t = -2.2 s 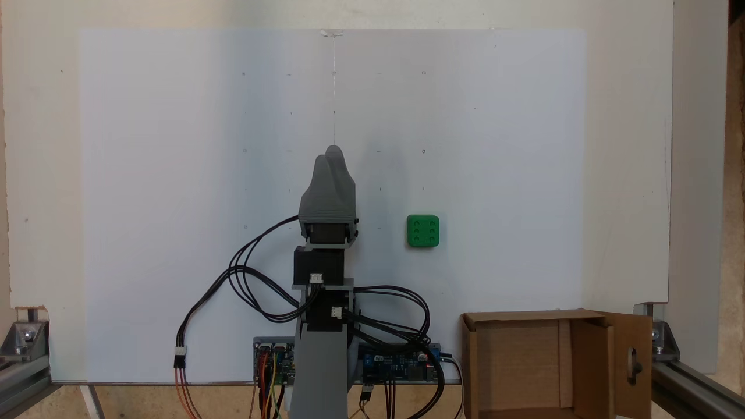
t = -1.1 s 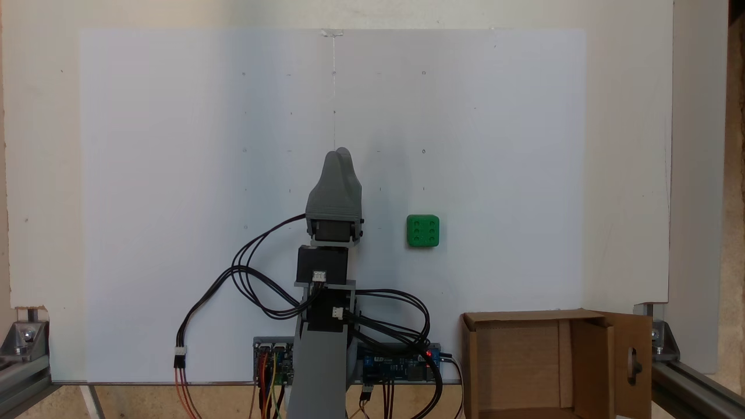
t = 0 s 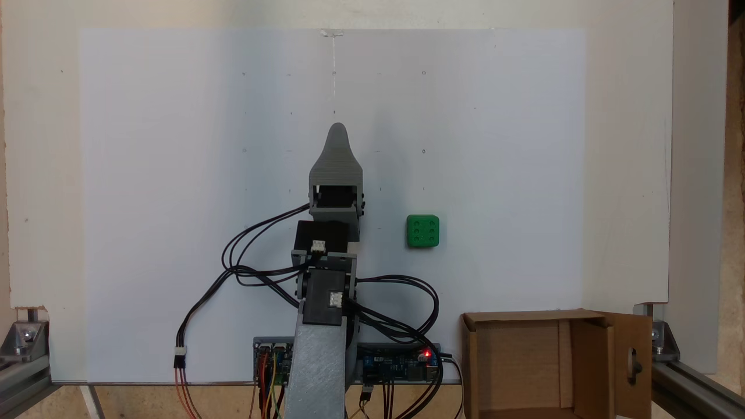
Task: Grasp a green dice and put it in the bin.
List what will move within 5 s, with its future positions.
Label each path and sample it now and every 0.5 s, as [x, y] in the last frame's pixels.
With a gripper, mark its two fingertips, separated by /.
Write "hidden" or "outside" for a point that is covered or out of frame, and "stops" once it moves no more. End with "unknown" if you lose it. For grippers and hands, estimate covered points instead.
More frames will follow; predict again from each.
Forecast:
grey robot gripper: [338, 125]/[339, 132] [353, 158]/[353, 171] [372, 201]/[371, 221] [403, 208]/[400, 232] [426, 212]/[423, 241] [442, 208]/[436, 243] [434, 207]/[430, 243] [430, 203]/[427, 241] [423, 197]/[422, 240] [424, 190]/[423, 239] [431, 192]/[429, 242]

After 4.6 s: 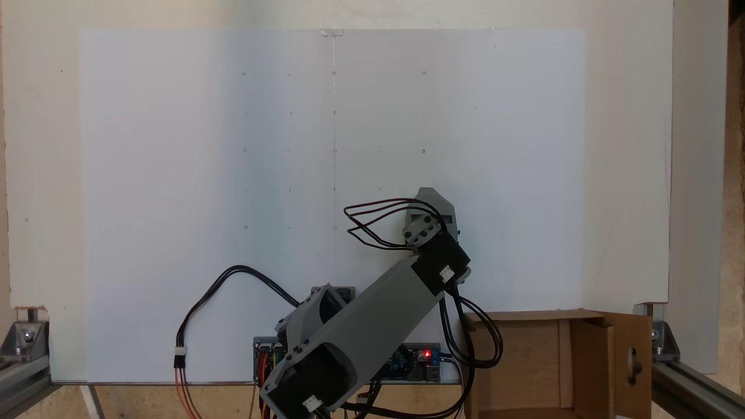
grey robot gripper: [426, 189]/[425, 239] [432, 193]/[430, 243] [430, 194]/[428, 244] [429, 194]/[426, 244] [427, 201]/[426, 244] [425, 210]/[425, 244] [425, 215]/[425, 244] [423, 213]/[423, 242] [423, 203]/[423, 232] [424, 187]/[424, 216] [481, 280]/[488, 308]

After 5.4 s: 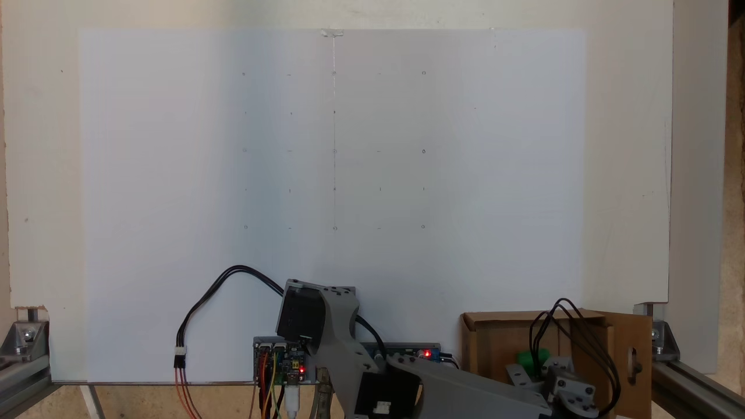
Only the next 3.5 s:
grey robot gripper: [526, 354]/[539, 382] [593, 342]/[585, 364] [659, 331]/[632, 346] [601, 277]/[575, 289] [461, 195]/[449, 205] [320, 113]/[322, 122] [319, 135]/[328, 137] [318, 148]/[331, 147]

